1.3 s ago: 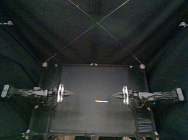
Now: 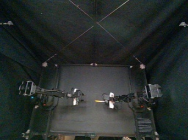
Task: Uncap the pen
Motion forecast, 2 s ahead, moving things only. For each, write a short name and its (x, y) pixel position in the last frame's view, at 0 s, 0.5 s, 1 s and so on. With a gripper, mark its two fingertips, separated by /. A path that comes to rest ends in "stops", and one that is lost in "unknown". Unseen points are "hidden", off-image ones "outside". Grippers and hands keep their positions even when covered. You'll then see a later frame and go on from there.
white pen body: (102, 101) (99, 100) (97, 99) (96, 99) (98, 97)
yellow pen cap: (97, 101) (93, 100) (92, 99) (91, 99) (88, 97)
robot's left gripper: (85, 95)/(85, 101) (88, 95)/(88, 102) (91, 96)/(90, 102) (92, 98)/(92, 101) (89, 96)/(89, 99)
robot's right gripper: (108, 107)/(108, 102) (105, 103)/(105, 101) (101, 101)/(101, 100) (101, 101)/(101, 99) (103, 100)/(103, 98)

